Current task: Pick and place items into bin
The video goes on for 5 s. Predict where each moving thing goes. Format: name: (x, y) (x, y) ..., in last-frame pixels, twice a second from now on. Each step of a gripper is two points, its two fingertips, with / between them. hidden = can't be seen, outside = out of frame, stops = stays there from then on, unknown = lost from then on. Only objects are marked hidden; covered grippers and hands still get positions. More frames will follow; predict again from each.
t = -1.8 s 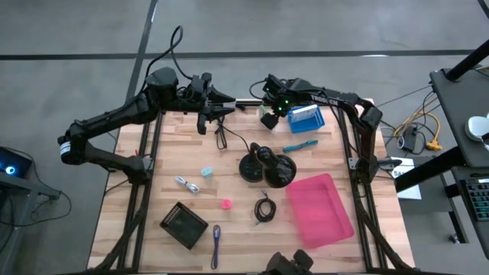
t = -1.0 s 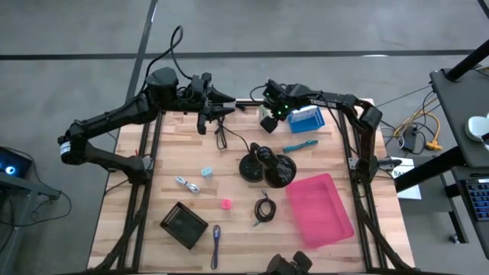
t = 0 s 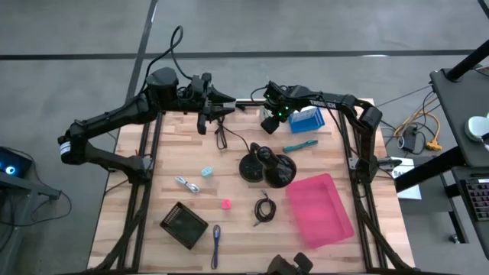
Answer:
small clear box with card label: (266, 113) (265, 113) (265, 113) (264, 112) (265, 104) (275, 91) (287, 93) (292, 102) (296, 110) (298, 113) (299, 114)
robot's right gripper: (270, 126)/(275, 122) (272, 125)/(273, 124) (272, 125)/(272, 124) (272, 122)/(273, 121) (274, 113)/(275, 112) (283, 99)/(284, 99) (291, 102)/(292, 101) (305, 115)/(305, 114) (310, 113)/(310, 112) (315, 114)/(315, 113) (316, 117)/(316, 116)

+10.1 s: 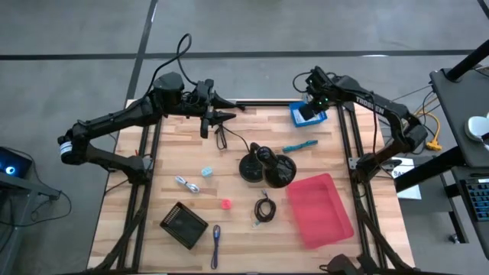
robot's right gripper: (314, 109)/(315, 108) (316, 108)/(316, 107) (320, 105)/(320, 103) (317, 104)/(317, 102) (316, 105)/(316, 101) (316, 105)/(316, 101) (315, 104)/(316, 101) (300, 111)/(301, 108) (300, 122)/(302, 114) (301, 134)/(301, 126) (306, 143)/(306, 135)

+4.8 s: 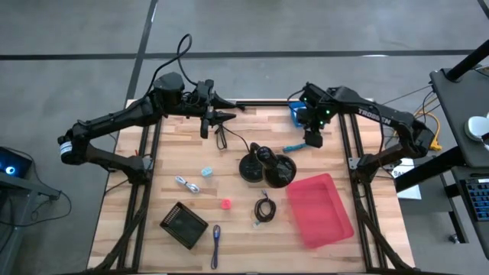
teal bundled cable: (300, 146) (300, 146) (300, 146) (300, 146) (300, 146) (300, 147) (300, 149) (304, 140) (307, 137) (310, 140) (320, 150)
robot's right gripper: (304, 139)/(304, 131) (307, 147)/(308, 140) (302, 149)/(302, 141) (306, 147)/(306, 139) (306, 152)/(306, 144) (305, 150)/(306, 146) (304, 154)/(304, 153) (305, 146)/(305, 146) (306, 142)/(306, 142) (309, 146)/(310, 146) (323, 158)/(324, 158)

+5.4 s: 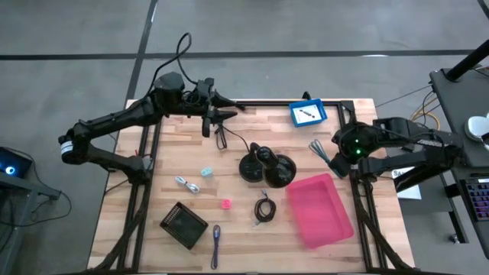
teal bundled cable: (325, 158) (324, 167) (319, 178) (314, 189) (313, 194) stops
robot's right gripper: (330, 167)/(331, 167) (331, 175)/(331, 175) (328, 183)/(328, 182) (320, 193)/(320, 192) (319, 192)/(319, 192) (320, 193)/(320, 192) (320, 193)/(319, 192) (319, 194)/(319, 192) (319, 195)/(319, 189) (308, 181)/(309, 177) (307, 179)/(308, 175)

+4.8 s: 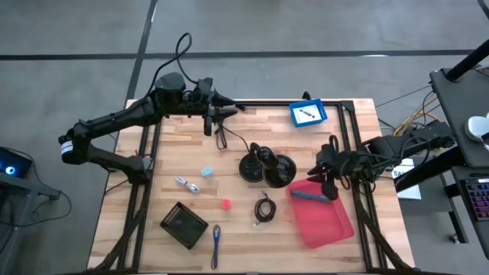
robot's left gripper: (236, 104)/(237, 111) (221, 130)/(221, 135) (190, 152)/(195, 154) (201, 154)/(204, 159) (210, 155)/(212, 160) (210, 155)/(214, 162) (206, 155)/(211, 162) (203, 156)/(208, 164) (204, 155)/(208, 165) (205, 163)/(207, 174) (203, 169)/(207, 179)

